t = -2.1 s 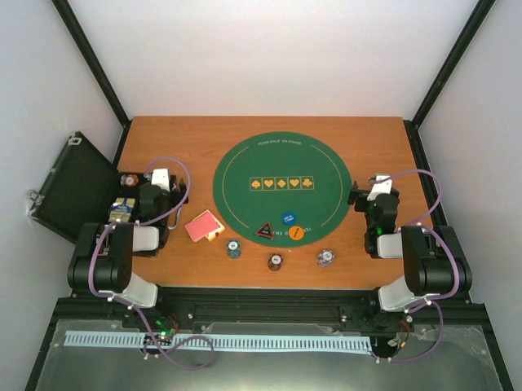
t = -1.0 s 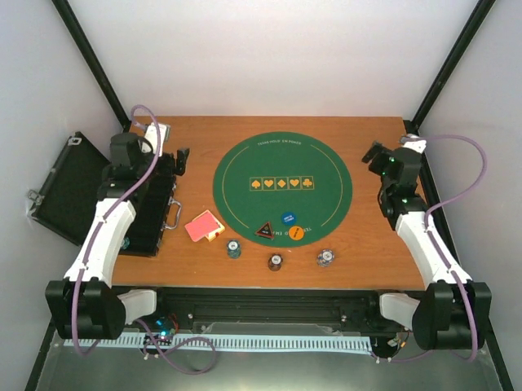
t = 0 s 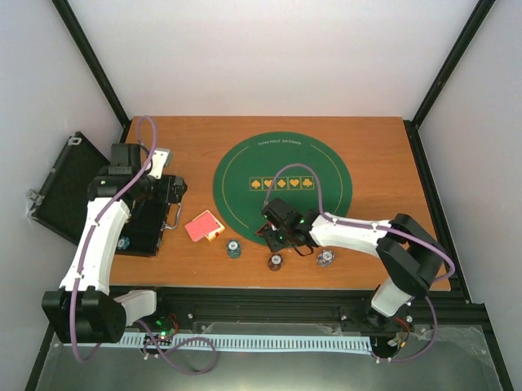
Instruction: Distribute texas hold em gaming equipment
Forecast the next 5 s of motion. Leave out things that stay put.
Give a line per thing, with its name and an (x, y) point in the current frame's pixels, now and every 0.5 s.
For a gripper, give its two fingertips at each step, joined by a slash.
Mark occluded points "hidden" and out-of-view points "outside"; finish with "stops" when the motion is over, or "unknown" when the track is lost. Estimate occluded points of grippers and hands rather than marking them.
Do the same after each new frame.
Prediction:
black and red triangular all-in marker: (265, 231) hidden hidden hidden hidden (234, 194) stops
robot's left gripper: (156, 182)/(186, 187) (159, 182)/(188, 187) (156, 183)/(185, 191) (157, 186)/(185, 193) (160, 188)/(188, 193) (163, 194)/(190, 202) (164, 193)/(190, 201) (166, 189)/(192, 197) (167, 188)/(193, 196) (168, 188)/(194, 196) (169, 192)/(194, 199)
robot's right gripper: (267, 240)/(280, 233) (264, 239)/(275, 233) (257, 231)/(265, 226) (241, 207)/(249, 203) (240, 200)/(256, 193) (285, 229)/(301, 224) (285, 227)/(298, 224) (288, 217)/(296, 215) (284, 188)/(290, 187) (278, 164)/(285, 163) (281, 180)/(298, 176)

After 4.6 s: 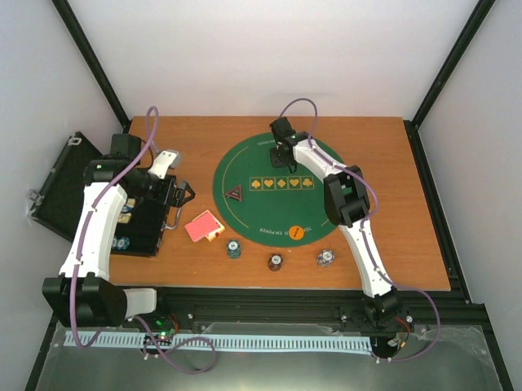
orange big blind button: (296, 233) (296, 233) hidden hidden hidden hidden hidden hidden (321, 226) hidden hidden
robot's left gripper: (168, 187)/(194, 195) (169, 193)/(194, 201) (170, 194)/(195, 202) (170, 193)/(195, 202) (169, 193)/(194, 202) (169, 193)/(194, 202) (168, 193)/(194, 202) (167, 193)/(193, 202) (166, 192)/(192, 201) (150, 185)/(181, 191) (150, 189)/(181, 194)
robot's right gripper: (278, 162)/(286, 161) (279, 193)/(298, 188) (285, 233)/(303, 228) (286, 235)/(302, 231) (294, 230)/(307, 227) (302, 226)/(316, 223) (291, 232)/(304, 228) (302, 228)/(313, 226) (311, 223)/(325, 221) (245, 234)/(269, 221) (224, 252)/(247, 236)

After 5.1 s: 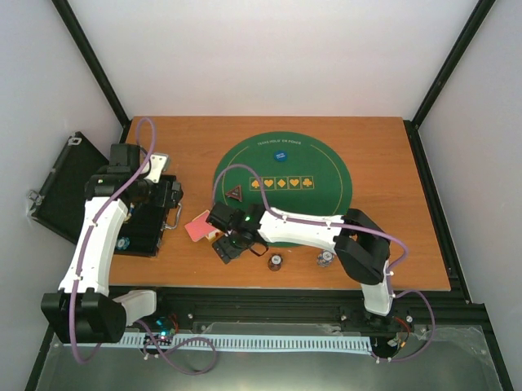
robot's right gripper: (222, 254)/(244, 237) (226, 252)/(243, 239) (229, 252)/(241, 242) (227, 249)/(238, 240) (227, 248)/(239, 240) (230, 247)/(239, 240) (229, 246)/(239, 239) (228, 247)/(239, 239) (229, 246)/(238, 239) (224, 222)/(234, 215) (245, 199)/(255, 194)

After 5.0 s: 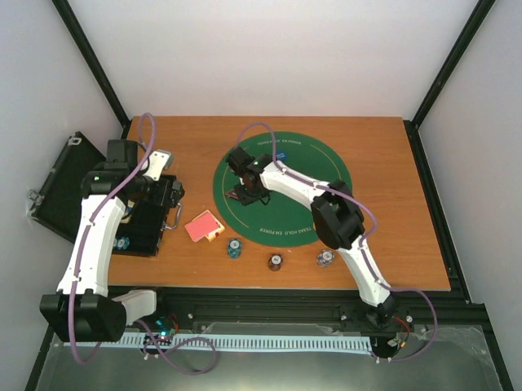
robot's left gripper: (154, 184)/(183, 193) (155, 182)/(184, 191) (155, 183)/(184, 192) (155, 185)/(184, 194) (155, 192)/(184, 202) (156, 192)/(184, 202) (156, 192)/(184, 202) (156, 192)/(184, 201) (155, 191)/(184, 200) (158, 190)/(186, 200) (165, 189)/(192, 197)
robot's right gripper: (245, 200)/(255, 195) (239, 197)/(249, 192) (236, 197)/(251, 191) (223, 215)/(245, 201) (221, 250)/(242, 235) (223, 254)/(241, 240) (226, 251)/(237, 242) (228, 248)/(238, 241) (225, 222)/(235, 215) (269, 163)/(280, 161) (286, 158)/(296, 157)

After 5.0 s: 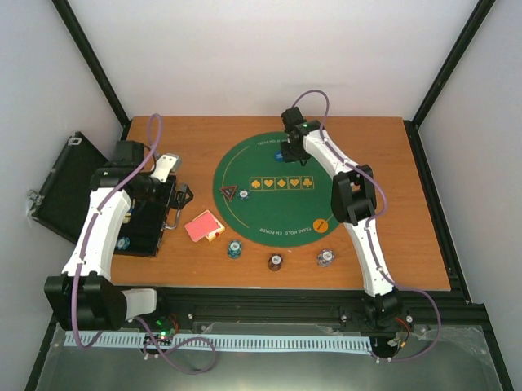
robot's left gripper: (166, 188)/(192, 197) (168, 187)/(193, 195) (166, 188)/(192, 196) (157, 197)/(185, 204) (154, 198)/(183, 204) stops
robot's right gripper: (287, 159)/(297, 157) (287, 163)/(299, 161) (284, 159)/(302, 156) (233, 232)/(254, 218) (222, 254)/(242, 239) (224, 252)/(241, 240) (225, 251)/(239, 241) (228, 250)/(239, 242) (229, 249)/(239, 243) (235, 237)/(245, 230) (291, 229)/(302, 225)

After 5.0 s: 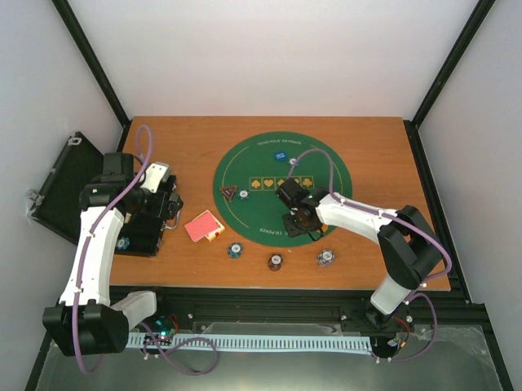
robot's right gripper: (293, 229)/(304, 226) (297, 226)/(308, 223) (295, 229)/(312, 225) (264, 235)/(286, 225) (267, 260)/(288, 249) (267, 263)/(284, 254) (270, 261)/(280, 256) (270, 257)/(280, 252) (247, 233)/(257, 227) (235, 211)/(245, 206) (232, 211)/(241, 207)

